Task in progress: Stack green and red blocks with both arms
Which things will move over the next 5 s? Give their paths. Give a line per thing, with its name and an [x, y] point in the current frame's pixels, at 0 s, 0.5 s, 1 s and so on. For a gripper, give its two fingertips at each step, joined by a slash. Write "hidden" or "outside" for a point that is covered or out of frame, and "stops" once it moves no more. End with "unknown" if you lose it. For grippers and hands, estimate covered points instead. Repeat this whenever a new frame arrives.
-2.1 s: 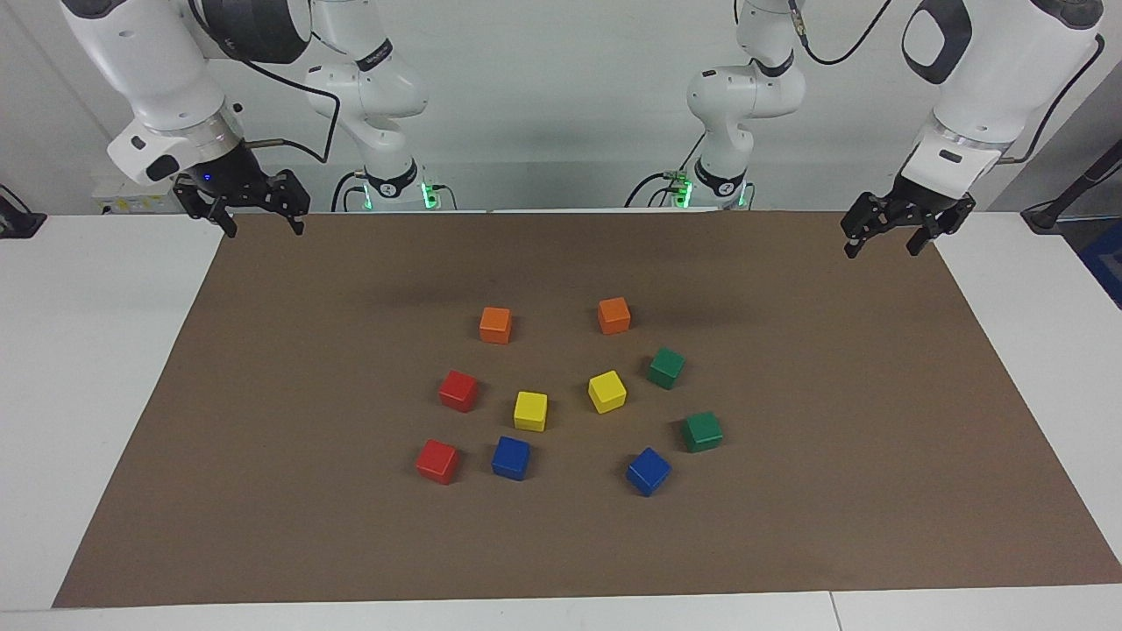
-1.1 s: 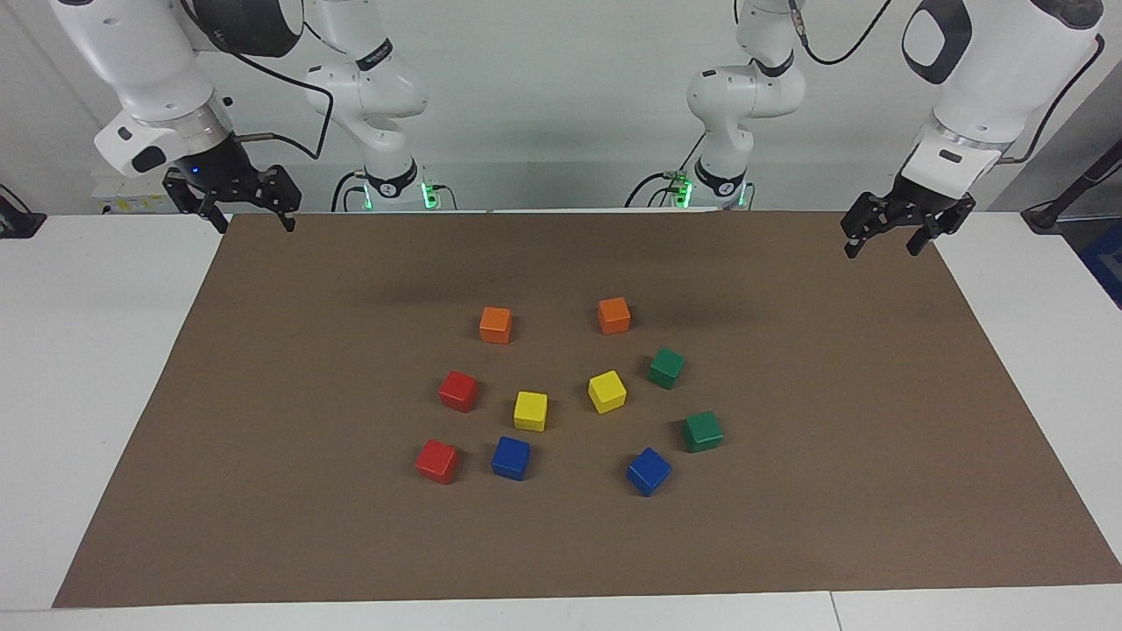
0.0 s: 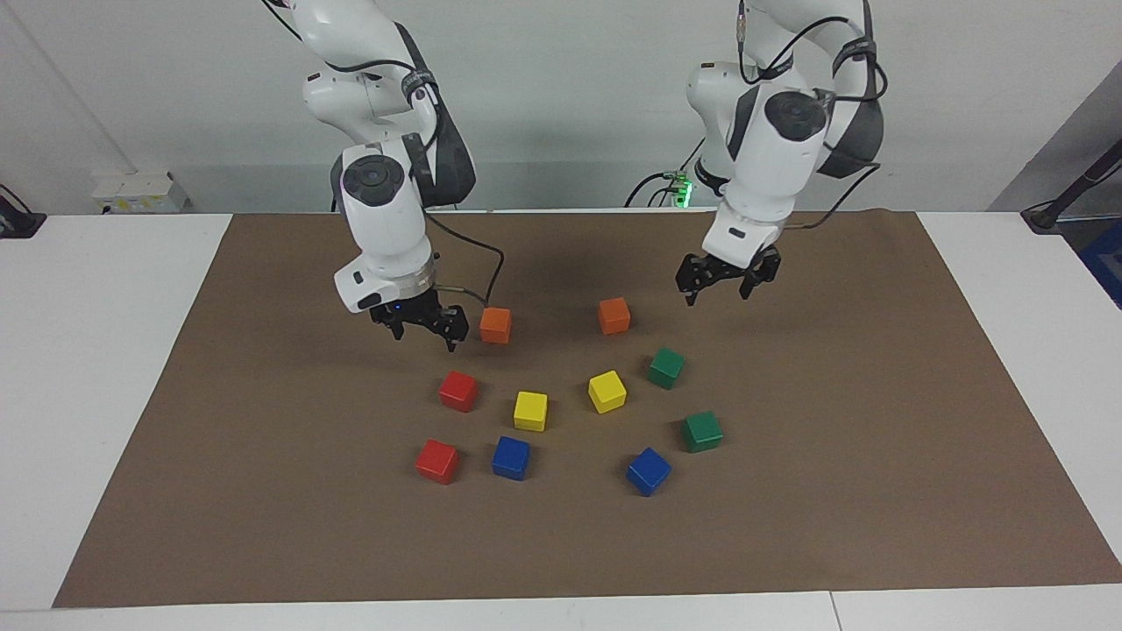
red cube: [459, 391] [459, 391] [458, 393] [458, 394] [458, 394] [458, 393] [401, 387] [342, 381] [296, 377] stops
green cube: [666, 368] [666, 368] [666, 370] [666, 372] [668, 372] [763, 358] [784, 358] [800, 358] [812, 358] stops
robot's left gripper: [691, 304]/[741, 297] [654, 366]/[688, 341] [649, 385]/[678, 356] [652, 390]/[680, 361] [657, 385]/[674, 369] [750, 370]/[774, 359] [776, 368]/[801, 360] [776, 368]/[801, 360] [795, 367]/[822, 363] stops
robot's right gripper: [402, 337]/[450, 348] [412, 359]/[458, 372] [420, 378]/[465, 391] [429, 385]/[474, 398] [433, 386]/[477, 399] [447, 390]/[473, 397] [425, 382]/[452, 387] [321, 361]/[351, 362] [281, 382]/[310, 379] [275, 387]/[306, 384] [260, 376]/[312, 370]

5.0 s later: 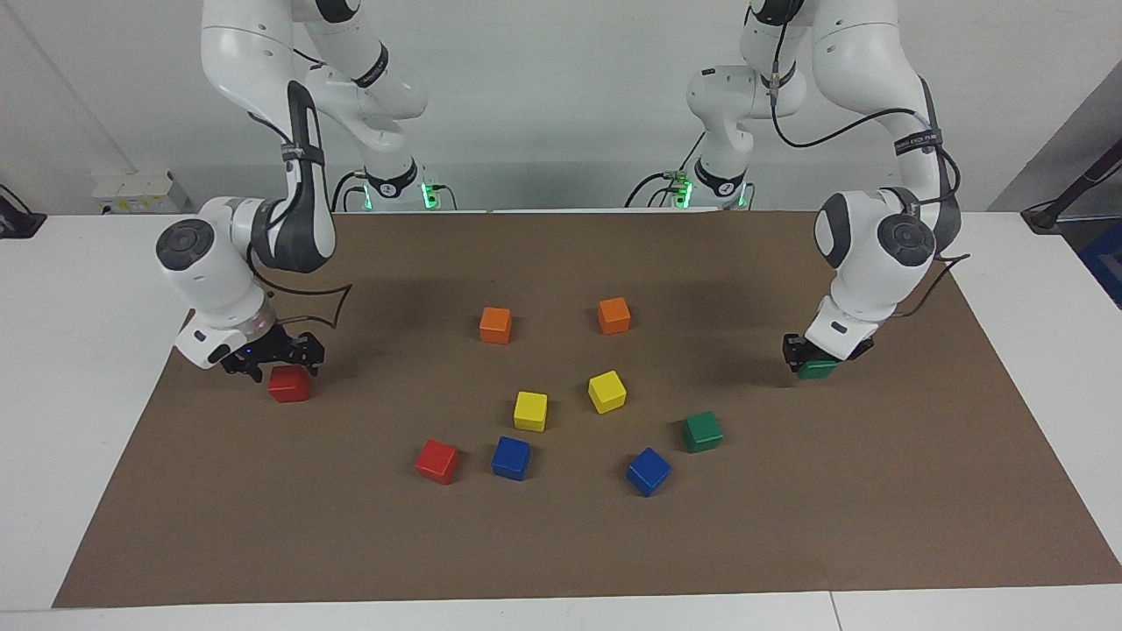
red cube: [438, 461] [438, 461] [438, 461] [438, 461] [437, 463] [437, 464] [437, 464] [435, 463] [415, 448] [348, 411] [276, 373]
green cube: [813, 361] [841, 358] [840, 361] [831, 366] [820, 375] stops
green cube: [701, 431] [701, 431] [701, 431] [701, 431] [701, 431] [701, 431] [701, 431] [701, 433] [765, 410] [801, 383] [835, 355]
robot's left gripper: [796, 368]/[824, 365] [824, 363]/[851, 364] [821, 365]/[849, 367] [811, 370]/[843, 372] [804, 376]/[850, 373] [712, 417]/[757, 402] [691, 439]/[735, 425] [686, 442]/[713, 433] [762, 411]/[790, 404] [841, 347]/[870, 347] [819, 353]/[848, 356]
robot's right gripper: [261, 378]/[312, 372] [322, 370]/[379, 366] [381, 417]/[435, 425] [398, 443]/[450, 455] [402, 457]/[454, 469] [409, 471]/[461, 481] [414, 477]/[461, 486] [423, 478]/[452, 484] [400, 457]/[431, 460] [277, 387]/[310, 385] [261, 387]/[292, 386]

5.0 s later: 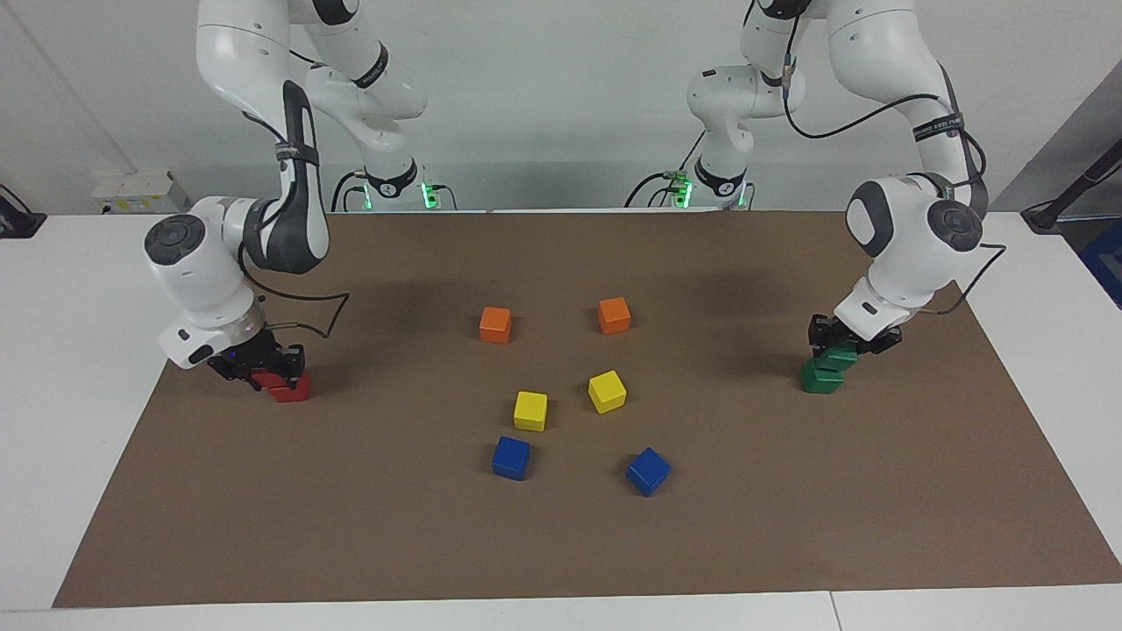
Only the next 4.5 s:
robot's left gripper: [819, 353]/[848, 357] [817, 359]/[845, 362] [818, 363]/[846, 366] [813, 360]/[855, 365] [837, 321]/[889, 325] [828, 290]/[881, 290] [827, 284]/[880, 283] [821, 283]/[872, 280] [815, 265]/[870, 263] [820, 258]/[876, 257]
robot's right gripper: [261, 388]/[292, 386] [260, 386]/[291, 385] [259, 383]/[295, 383] [250, 380]/[301, 381] [249, 332]/[307, 333] [268, 271]/[329, 269] [270, 262]/[329, 260] stops

